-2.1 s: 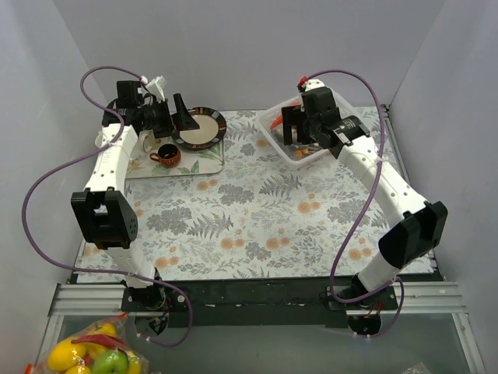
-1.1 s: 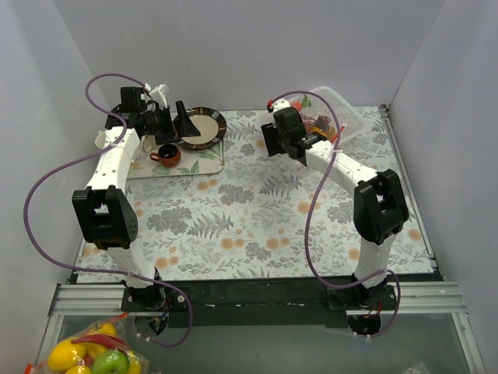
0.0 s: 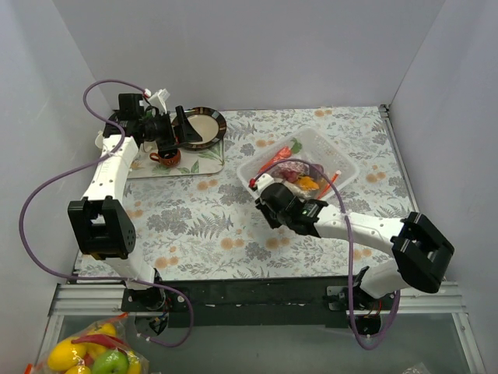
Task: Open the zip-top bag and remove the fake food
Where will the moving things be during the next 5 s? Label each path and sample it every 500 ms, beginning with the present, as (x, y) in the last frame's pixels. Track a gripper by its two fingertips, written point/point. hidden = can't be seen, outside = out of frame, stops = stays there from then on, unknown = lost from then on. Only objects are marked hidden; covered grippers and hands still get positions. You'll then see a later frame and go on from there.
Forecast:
white plastic basket: (298, 170) (268, 189) (256, 207) (257, 210) (259, 210) (265, 207) (272, 204) (276, 205) (292, 206) stops
clear zip-top bag with orange zipper: (298, 173) (269, 193) (255, 214) (256, 216) (258, 218) (263, 213) (270, 206) (280, 201) (300, 192) (272, 186) (234, 188)
gray toy fish: (289, 189) (261, 210) (249, 234) (250, 232) (254, 233) (261, 228) (269, 223) (281, 217) (303, 207) (278, 199) (243, 200)
red toy grapes: (289, 171) (259, 189) (247, 208) (247, 208) (249, 207) (256, 204) (265, 200) (272, 201) (292, 193) (262, 185) (224, 184)
round orange-brown toy fruit: (316, 171) (289, 186) (279, 199) hidden hidden hidden (292, 187) (293, 177) (307, 165) (273, 157) (230, 159)
knobbly yellow-orange toy food: (307, 185) (280, 201) (272, 220) (274, 230) (277, 231) (282, 223) (288, 212) (297, 204) (314, 192) (285, 185) (246, 183)
orange toy carrot: (277, 159) (245, 184) (229, 212) (229, 213) (230, 214) (238, 210) (248, 204) (254, 208) (278, 206) (251, 204) (217, 210)
robot's left gripper: (184, 144)/(202, 138) (181, 144)/(200, 139) (185, 145)/(203, 141) (191, 182)/(206, 181) (224, 204)/(236, 208) (245, 207)/(257, 211) (237, 178)/(249, 186) (231, 197)/(246, 202) (245, 199)/(258, 204) (166, 120)/(173, 119) (169, 137)/(171, 136)
robot's right gripper: (266, 217)/(269, 214) (240, 259)/(252, 243) (250, 256)/(270, 237) (250, 242)/(273, 230) (266, 221)/(290, 216) (273, 211)/(295, 208) (293, 206)/(293, 206) (296, 190)/(296, 190) (308, 179)/(308, 179) (281, 138)/(281, 138) (214, 178)/(214, 178)

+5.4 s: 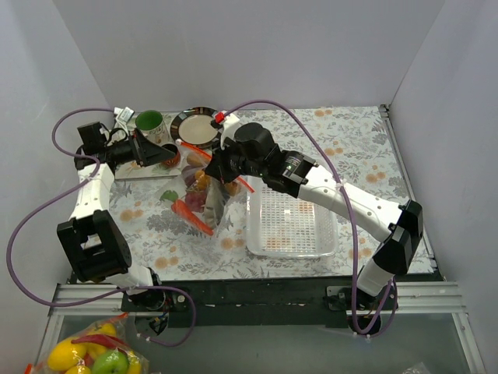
clear zip-top bag with orange zipper: (205, 189) (202, 194) (199, 196) (186, 186) (192, 173) (211, 182) (219, 180) (220, 190) (219, 192) stops
gray toy fish: (216, 200) (210, 205) (206, 207) (193, 199) (189, 191) (212, 204) (218, 198) (219, 210) (217, 212) stops
red toy grapes: (193, 183) (190, 188) (187, 191) (181, 187) (184, 173) (201, 187) (211, 179) (212, 190) (208, 192) stops
round orange-brown toy fruit: (195, 160) (193, 164) (192, 168) (197, 176) (204, 168) (220, 177) (221, 184) (222, 191) (217, 195) stops
knobbly yellow-orange toy food: (215, 182) (211, 188) (209, 193) (204, 187) (206, 181) (227, 189) (231, 192) (232, 200) (228, 204) stops
orange toy carrot: (189, 214) (184, 218) (181, 219) (174, 210) (172, 197) (186, 208) (194, 191) (195, 207) stops
robot's left gripper: (174, 153)/(176, 154) (177, 156)/(180, 162) (184, 162)/(184, 163) (184, 158)/(184, 159) (185, 150)/(185, 150) (200, 152)/(200, 153) (201, 153)/(201, 160) (201, 160)/(206, 177) (201, 155)/(205, 167) (204, 164)/(204, 165) (204, 169)/(204, 170)
robot's right gripper: (205, 171)/(205, 171) (200, 172)/(200, 172) (199, 183)/(199, 183) (197, 192)/(213, 177) (210, 150)/(224, 134) (208, 155)/(215, 142) (218, 161)/(218, 161) (216, 164)/(216, 164) (213, 170)/(213, 170) (211, 170)/(213, 166) (195, 160)/(198, 147)

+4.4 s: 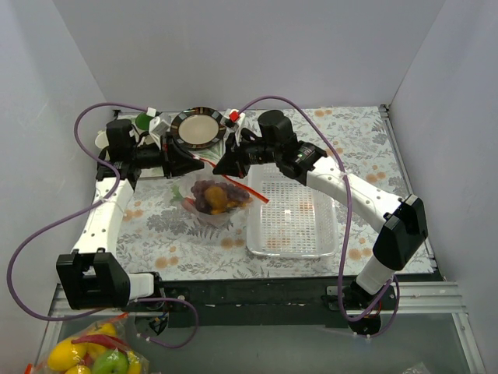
clear zip-top bag with orange zipper: (219, 193) (219, 196) (219, 196) (219, 196) (218, 195) (209, 186) (185, 168) (186, 172) (195, 189) (198, 213) (198, 232)
gray toy fish: (216, 213) (219, 215) (219, 216) (219, 217) (218, 216) (209, 206) (187, 187) (186, 191) (195, 199) (198, 207) (198, 212)
red toy grapes: (208, 193) (209, 194) (209, 196) (209, 196) (209, 195) (199, 186) (176, 167) (175, 172) (188, 188) (194, 212) (195, 232)
round orange-brown toy fruit: (216, 196) (217, 198) (218, 200) (218, 201) (217, 200) (209, 190) (183, 173) (184, 178) (199, 194) (207, 224) (210, 250)
knobbly yellow-orange toy food: (227, 205) (229, 207) (229, 209) (230, 210) (230, 209) (221, 199) (194, 186) (195, 188) (212, 200) (218, 209) (218, 215)
orange toy carrot: (191, 204) (192, 204) (192, 206) (192, 206) (192, 206) (181, 194) (161, 178) (158, 185) (164, 194) (166, 208) (167, 218)
robot's left gripper: (204, 163)/(204, 164) (204, 166)/(204, 167) (204, 171)/(204, 171) (204, 171)/(204, 171) (204, 171)/(204, 172) (199, 154)/(199, 154) (168, 134)/(168, 135) (168, 145)/(168, 145) (175, 157)/(175, 158) (188, 190)/(193, 202) (182, 197)/(192, 210)
robot's right gripper: (212, 170)/(212, 170) (196, 156)/(201, 141) (197, 166)/(200, 155) (197, 166)/(198, 162) (201, 167)/(201, 167) (219, 170)/(219, 170) (233, 188)/(233, 188) (234, 184)/(236, 181) (236, 179)/(242, 174) (225, 198)/(232, 191) (238, 255)/(240, 251)

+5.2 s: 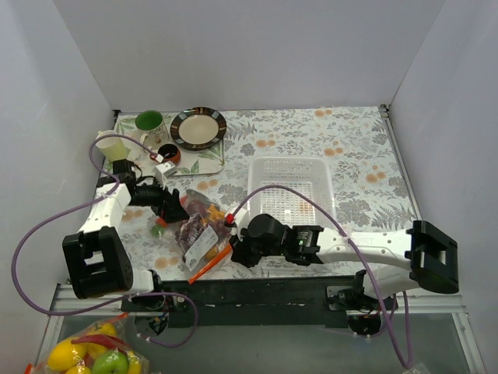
clear zip-top bag with orange zipper: (198, 232) (196, 232) (195, 231) (199, 229) (202, 229) (202, 229) (200, 222) stops
gray toy fish: (198, 212) (198, 212) (199, 212) (202, 210) (204, 210) (204, 209) (204, 202) stops
red toy grapes: (195, 232) (193, 235) (191, 236) (191, 245) (192, 247) (195, 246) (199, 237) stops
round orange-brown toy fruit: (210, 250) (209, 252) (207, 253) hidden hidden hidden (228, 221) hidden (308, 197) (299, 197) (297, 196)
orange toy carrot: (168, 217) (169, 217) (169, 223) (174, 226) (175, 228) (175, 227) (172, 216) stops
robot's left gripper: (178, 203)/(189, 216) (174, 209)/(181, 216) (178, 215)/(179, 216) (185, 218)/(186, 220) (189, 221)/(190, 222) (187, 222)/(189, 223) (183, 207)/(185, 208) (184, 208)/(185, 209) (184, 213)/(185, 214) stops
robot's right gripper: (231, 258)/(234, 253) (217, 262)/(220, 256) (214, 262)/(220, 251) (206, 261)/(218, 245) (202, 259)/(214, 243) (210, 254)/(221, 238) (239, 227)/(255, 214) (274, 210)/(299, 200) (230, 232)/(230, 232) (212, 256)/(216, 249) (204, 231)/(214, 214)

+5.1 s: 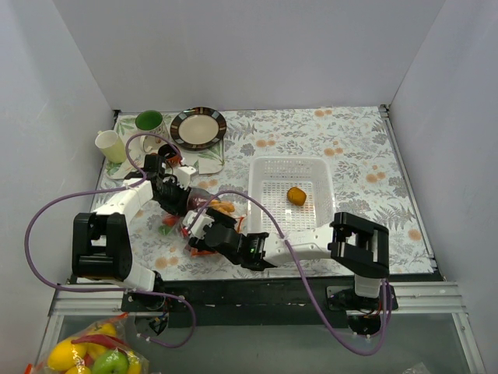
red toy grapes: (199, 239) (198, 239) (205, 230) (258, 228) (301, 220) (291, 207) stops
round orange-brown toy fruit: (296, 196) (297, 194) (297, 194) hidden hidden (290, 185) stops
knobbly yellow-orange toy food: (221, 209) (220, 209) (215, 204) (214, 203) (216, 203) (216, 203) (216, 203) (216, 205) hidden hidden (219, 219)
robot's left gripper: (183, 213)/(185, 214) (183, 214)/(185, 215) (180, 204)/(181, 205) (179, 204)/(180, 204) (179, 205)/(181, 206) (180, 207)/(181, 208) stops
robot's right gripper: (204, 232)/(214, 214) (207, 238)/(210, 232) (215, 224)/(216, 224) (277, 202)/(277, 202) (267, 197)/(294, 187) (221, 233)/(221, 233) (207, 234)/(218, 224) (203, 223)/(218, 214) (201, 222)/(216, 214) (203, 214)/(203, 213) (216, 229)/(217, 228)

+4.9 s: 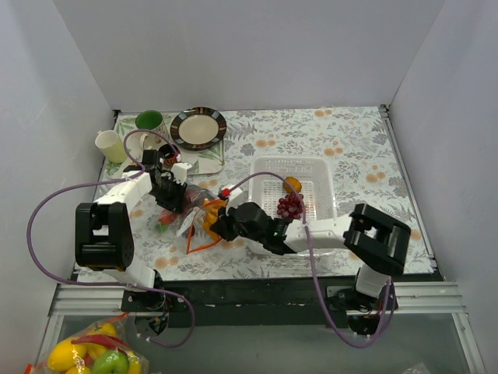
gray toy fish: (204, 201) (205, 203) (205, 203) (205, 203) (205, 203) (205, 203) hidden (205, 213) (212, 224) (224, 233) (266, 173)
knobbly yellow-orange toy food: (212, 219) (257, 221) (314, 211) (314, 213) (314, 213) (314, 213) hidden hidden (314, 213) stops
robot's right gripper: (213, 225)/(213, 225) (251, 230)/(252, 229) (279, 211)/(305, 206) (240, 224)/(240, 224) (216, 231)/(216, 231) (211, 222)/(224, 207) (207, 212)/(222, 193) (217, 208)/(221, 203) (223, 217)/(223, 217) (233, 251)/(233, 251) (284, 187)/(284, 187)

